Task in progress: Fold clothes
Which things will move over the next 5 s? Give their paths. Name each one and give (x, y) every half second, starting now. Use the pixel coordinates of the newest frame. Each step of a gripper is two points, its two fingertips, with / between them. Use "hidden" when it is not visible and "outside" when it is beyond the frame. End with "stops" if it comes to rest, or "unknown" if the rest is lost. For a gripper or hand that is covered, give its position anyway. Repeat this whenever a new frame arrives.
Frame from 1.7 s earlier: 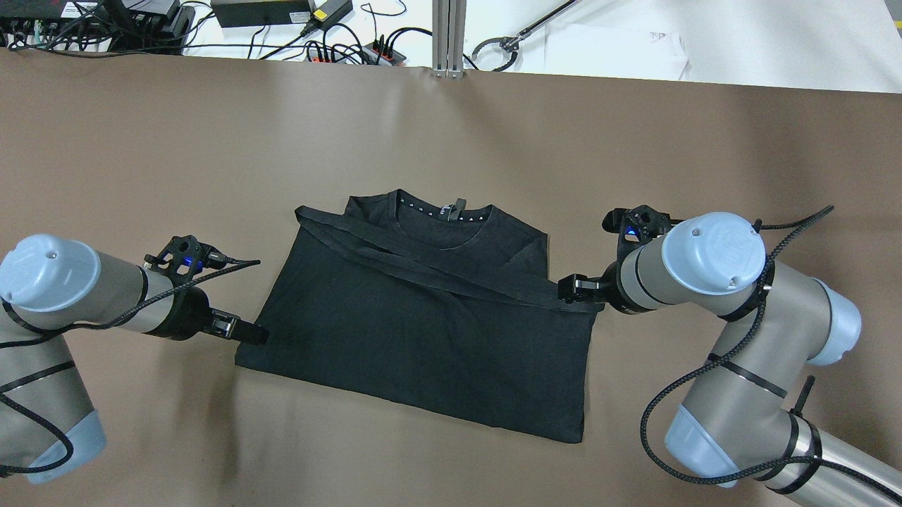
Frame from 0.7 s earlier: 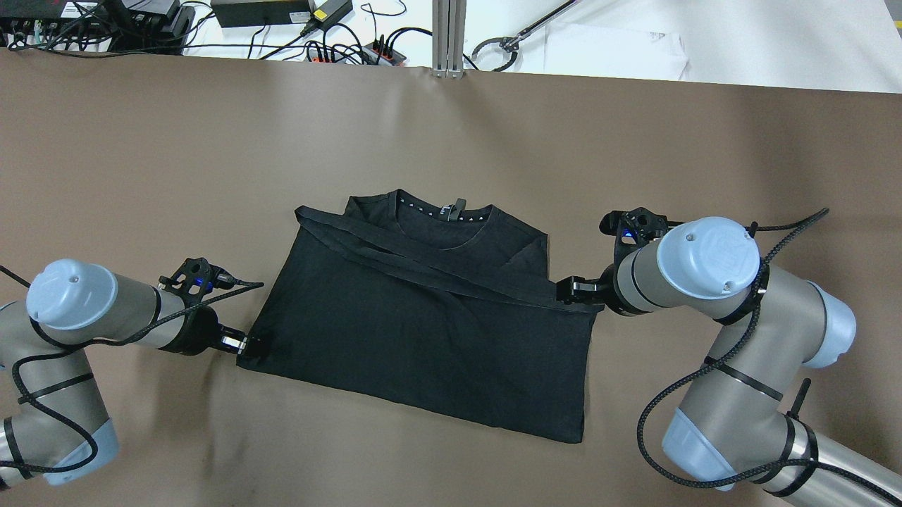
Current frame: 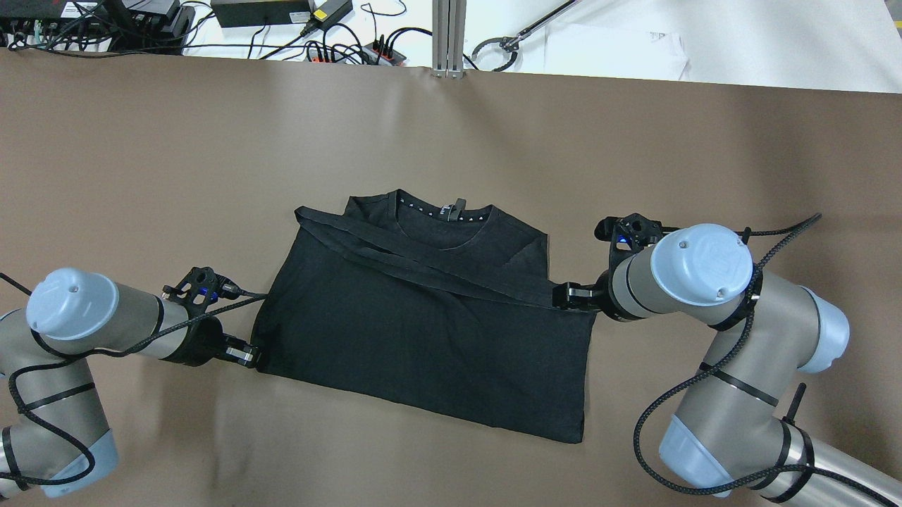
black t-shirt: (428, 318) (416, 301) (412, 279) (414, 253) (416, 242) stops
robot's left gripper: (265, 357)/(270, 359) (249, 303)/(250, 304) (270, 195)/(272, 195) (327, 127)/(329, 127) (340, 109)/(342, 110) (287, 76)/(316, 87) (269, 78)/(311, 93) stops
robot's right gripper: (564, 303)/(615, 308) (563, 304)/(614, 308) (563, 304)/(615, 309) (563, 304)/(614, 309) (563, 305)/(614, 310) (550, 296)/(599, 304) (510, 269)/(546, 297) (495, 288)/(525, 315) (496, 298)/(520, 319) (506, 288)/(520, 301) (512, 298)/(513, 299)

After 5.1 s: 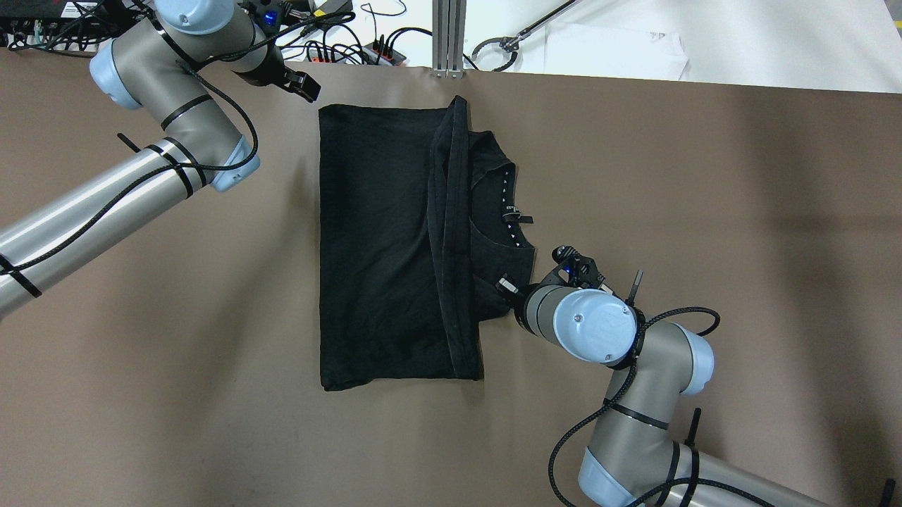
black t-shirt: (414, 244) (431, 274) (437, 283) stops
robot's left gripper: (271, 83)/(313, 98) (271, 84)/(313, 99) (274, 88)/(316, 103) (275, 89)/(317, 104) (272, 93)/(314, 108) (273, 105)/(314, 121) (275, 111)/(316, 126) stops
robot's right gripper: (511, 300)/(512, 301) (525, 335)/(526, 336) (530, 349)/(531, 350) (535, 334)/(545, 338) (502, 293)/(545, 304) (459, 285)/(508, 296) (458, 291)/(505, 299) (465, 295)/(512, 300) (474, 300)/(521, 304) (518, 319)/(567, 318) (533, 325)/(583, 324)

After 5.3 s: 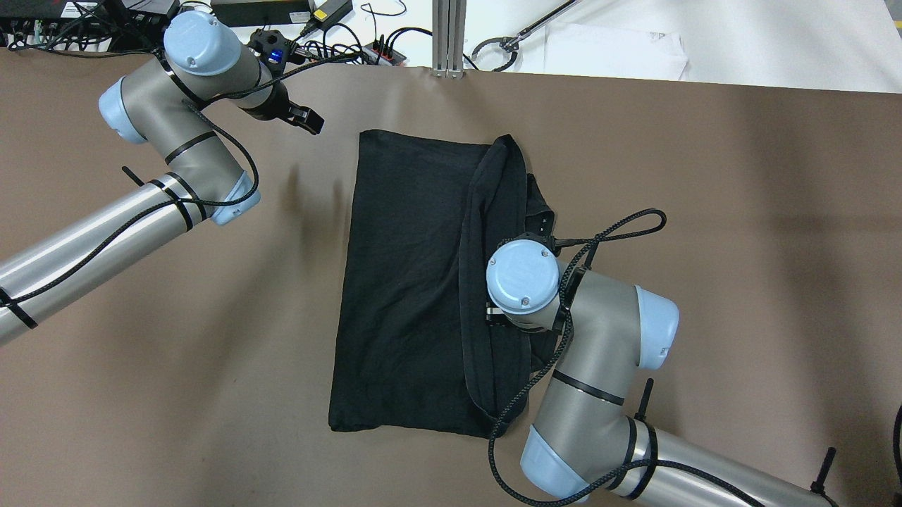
robot's right gripper: (509, 321)/(561, 320) (448, 352)/(501, 342) (446, 398)/(488, 375) (469, 401)/(492, 384) (471, 400)/(491, 386) (477, 394)/(482, 391) (485, 393)/(485, 393) (544, 410)/(545, 410) (529, 415)/(551, 407) (495, 367)/(544, 353) (500, 361)/(546, 347)

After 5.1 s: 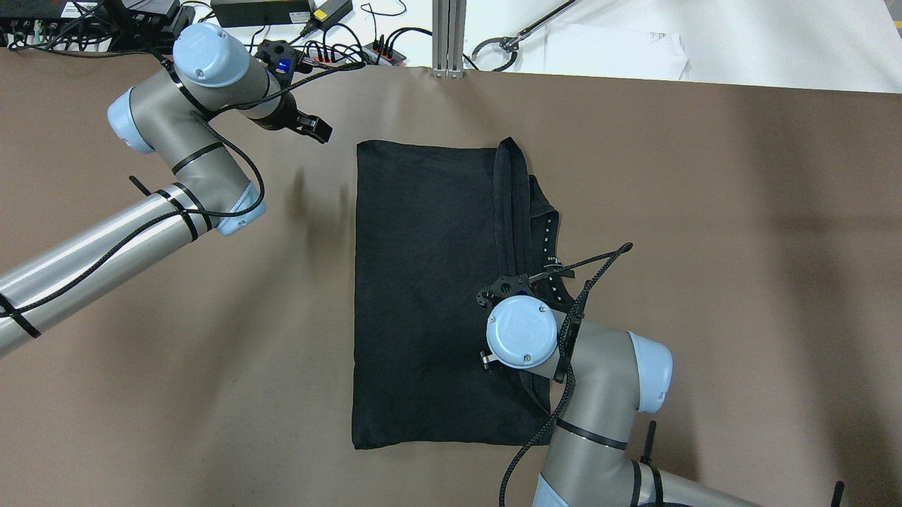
black t-shirt: (457, 296) (457, 296) (458, 296) (458, 296) (458, 296) (460, 295) (463, 293) (481, 283) stops
robot's left gripper: (284, 125)/(324, 139) (284, 125)/(325, 139) (285, 125)/(326, 140) (284, 126)/(325, 141) (284, 126)/(325, 141) (285, 127)/(325, 141) (285, 127)/(326, 141) (285, 127)/(326, 141) (287, 125)/(327, 139) (281, 131)/(324, 139) (285, 198)/(329, 190)
robot's right gripper: (503, 359)/(549, 345) (526, 341)/(570, 324) (552, 336)/(596, 316) (522, 314)/(568, 296) (478, 278)/(523, 265) (498, 247)/(540, 235) (528, 232)/(570, 219) (567, 211)/(609, 198) (559, 195)/(604, 186) (538, 207)/(583, 220) (524, 237)/(564, 260)

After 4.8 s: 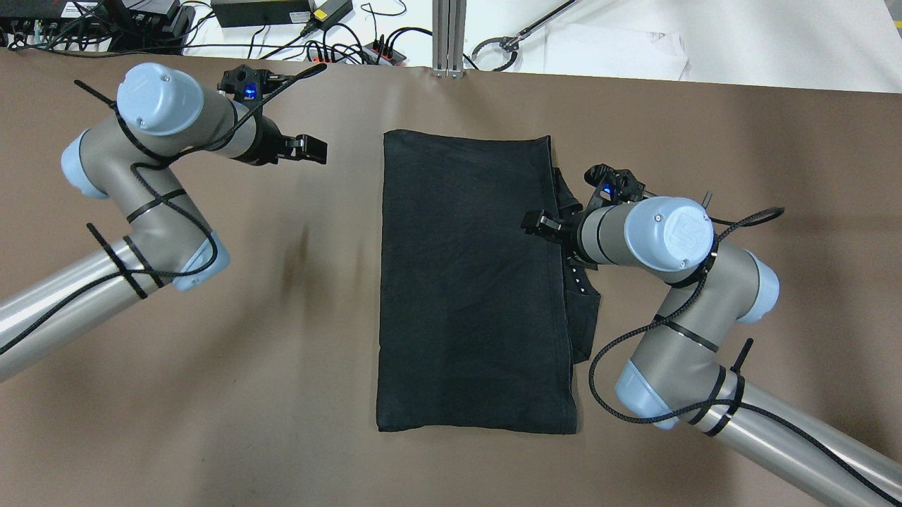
robot's left gripper: (281, 159)/(325, 159) (295, 260)/(338, 242) (342, 357)/(382, 334) (365, 400)/(405, 376) (377, 431)/(418, 409) (374, 424)/(413, 401) (373, 413)/(410, 390) (380, 413)/(414, 392) (396, 403)/(408, 395) (400, 400)/(401, 400) (402, 401)/(403, 400)
robot's right gripper: (530, 228)/(572, 248) (517, 241)/(556, 268) (515, 241)/(553, 268) (512, 246)/(550, 272) (511, 248)/(550, 273) (510, 248)/(549, 273) (510, 247)/(549, 273) (511, 247)/(550, 273) (513, 248)/(552, 273) (514, 249)/(553, 274) (530, 272)/(568, 296)

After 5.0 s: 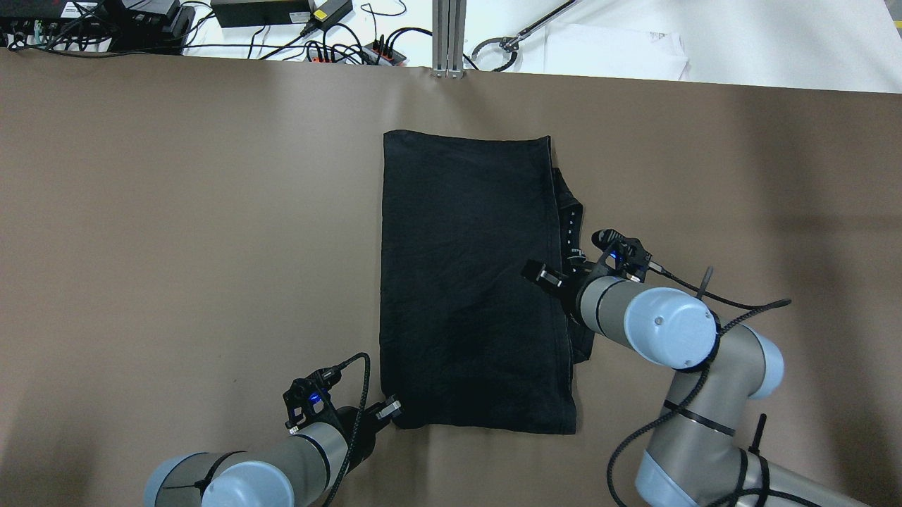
robot's right gripper: (532, 276)/(571, 299) (560, 338)/(598, 361) (537, 340)/(572, 363) (540, 343)/(577, 366) (547, 349)/(585, 372) (549, 355)/(578, 373) (560, 357)/(563, 359) (562, 357)/(563, 358) (563, 348)/(588, 361) (559, 344)/(600, 364) (555, 343)/(586, 360)

